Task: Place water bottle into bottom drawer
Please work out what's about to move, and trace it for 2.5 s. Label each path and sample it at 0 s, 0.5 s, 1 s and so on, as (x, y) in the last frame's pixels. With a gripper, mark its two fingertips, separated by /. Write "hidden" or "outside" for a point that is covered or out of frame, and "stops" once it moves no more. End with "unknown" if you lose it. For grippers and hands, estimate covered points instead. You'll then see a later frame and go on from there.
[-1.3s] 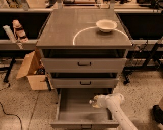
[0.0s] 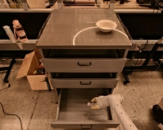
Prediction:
clear plastic water bottle: (98, 106) (98, 107) (98, 108) (98, 109) (98, 109) (99, 111)
robot gripper: (91, 107)/(91, 101) (91, 108)/(91, 102) (91, 109)/(92, 103) (91, 110)/(92, 104) stops

